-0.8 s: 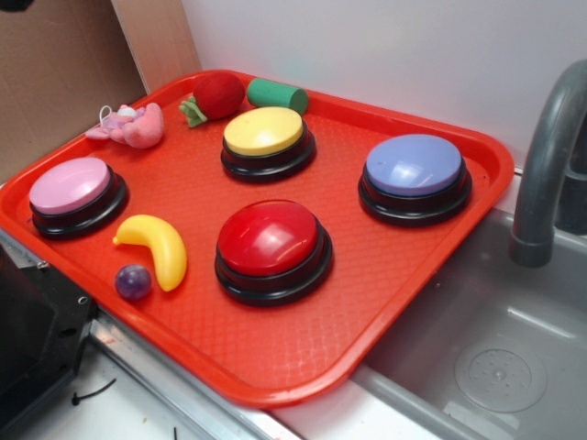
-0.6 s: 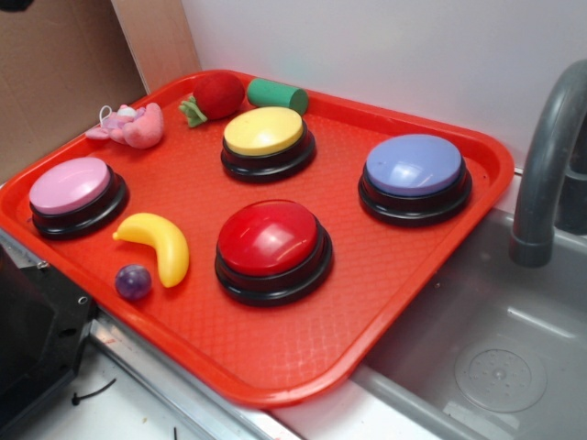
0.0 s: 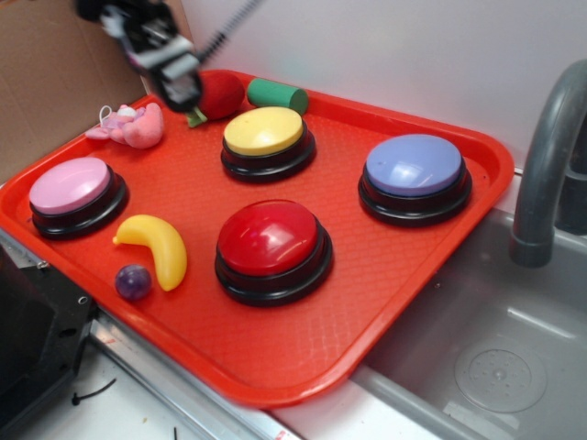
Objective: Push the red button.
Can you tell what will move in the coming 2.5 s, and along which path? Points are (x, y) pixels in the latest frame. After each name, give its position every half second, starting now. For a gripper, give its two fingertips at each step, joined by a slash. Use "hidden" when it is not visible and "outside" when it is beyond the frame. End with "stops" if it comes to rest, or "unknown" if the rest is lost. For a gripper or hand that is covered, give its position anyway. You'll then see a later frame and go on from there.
robot's right gripper: (172, 90)/(196, 117) (264, 184)/(268, 240) (301, 219)/(304, 278) (290, 198)/(292, 256) (276, 144)/(285, 201) (257, 108)/(268, 163)

